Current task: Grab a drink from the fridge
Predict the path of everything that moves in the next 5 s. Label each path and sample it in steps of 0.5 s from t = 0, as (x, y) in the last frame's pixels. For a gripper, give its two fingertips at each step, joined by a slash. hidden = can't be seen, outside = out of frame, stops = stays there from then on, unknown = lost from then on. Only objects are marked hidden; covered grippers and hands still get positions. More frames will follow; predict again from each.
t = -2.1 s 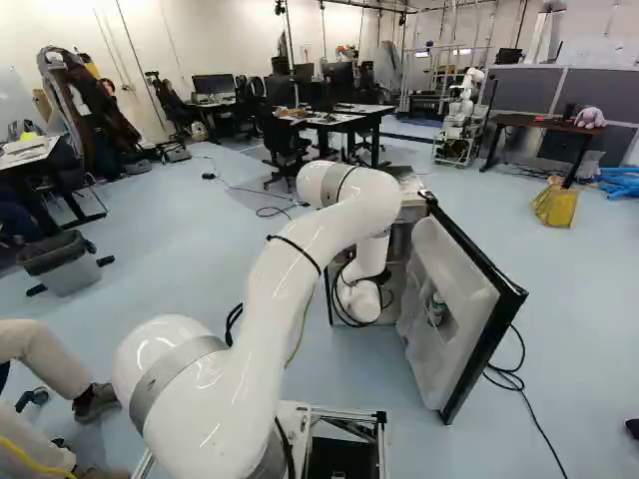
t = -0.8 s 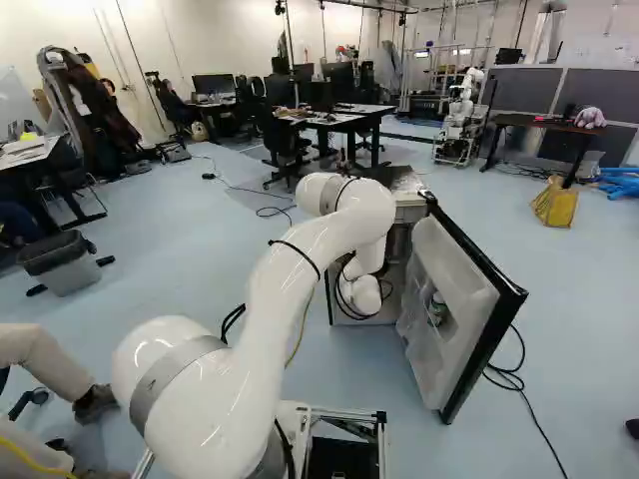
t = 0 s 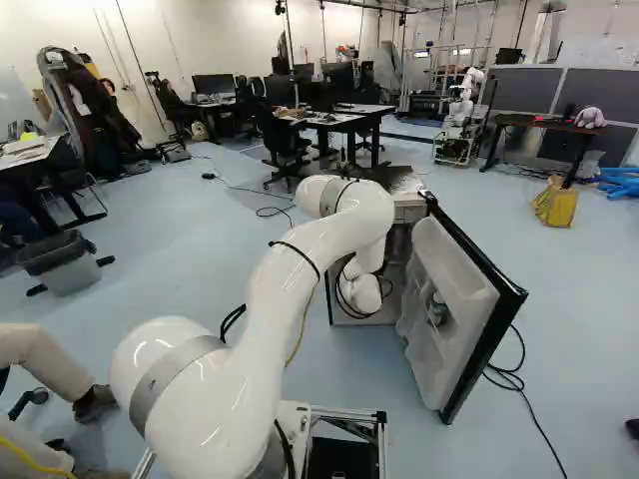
black gripper with orange fingertips: (345, 257)/(377, 258) (345, 257)/(377, 258) (345, 256)/(377, 257) (344, 253)/(375, 254) (344, 251)/(375, 252) (344, 249)/(374, 250) (343, 248)/(373, 249) (343, 247)/(373, 248) (346, 246)/(370, 247) (349, 246)/(367, 247) (351, 246)/(364, 247)

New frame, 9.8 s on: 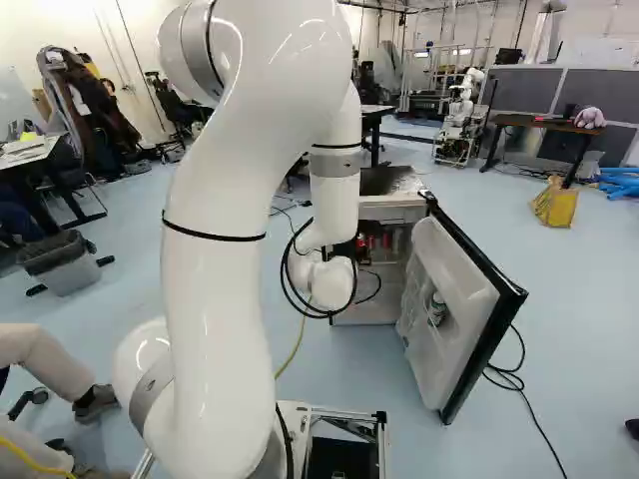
red soda can: (359, 249) (358, 243) (357, 237) (356, 231) (356, 226) (357, 220) (360, 212) (363, 204) (367, 195) (369, 190) (369, 188)
black gripper with orange fingertips: (350, 249)/(367, 250) (349, 244)/(366, 245) (348, 238)/(366, 239) (347, 231)/(365, 232) (347, 226)/(365, 227) (348, 219)/(366, 220) (351, 211)/(369, 212) (354, 203)/(372, 204) (358, 194)/(376, 195) (361, 189)/(378, 190) (361, 187)/(378, 188)

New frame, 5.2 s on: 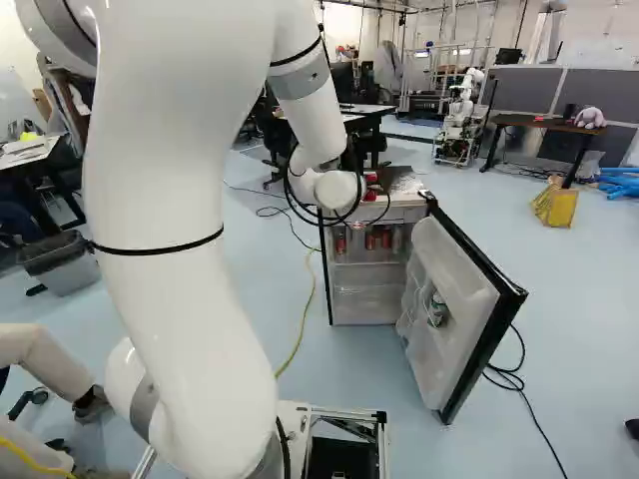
black gripper with orange fingertips: (361, 186)/(378, 187) (361, 183)/(378, 184) (361, 181)/(377, 182) (359, 179)/(375, 180) (357, 180)/(378, 181) (354, 181)/(382, 183) (350, 182)/(387, 184) (352, 186)/(394, 190) (359, 192)/(402, 198) (365, 198)/(409, 207) (375, 206)/(421, 219)

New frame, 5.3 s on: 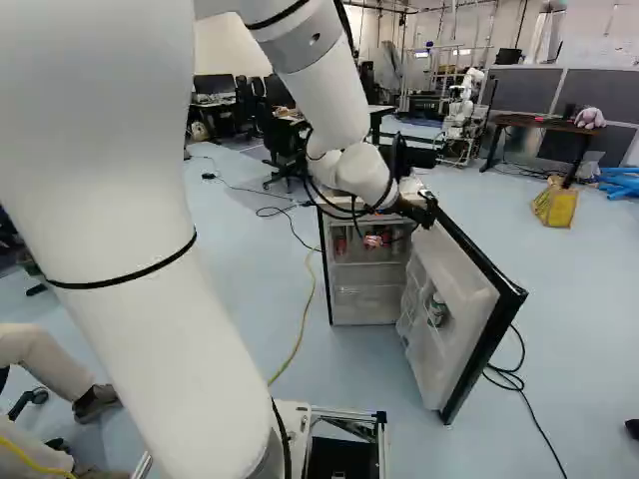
black gripper with orange fingertips: (379, 211)/(427, 226) (386, 219)/(438, 234) (392, 223)/(446, 240) (402, 227)/(455, 245) (412, 231)/(464, 252) (425, 231)/(478, 254) (438, 231)/(490, 254) (450, 231)/(503, 254) (459, 230)/(514, 254) (470, 229)/(525, 254) (480, 228)/(536, 253)

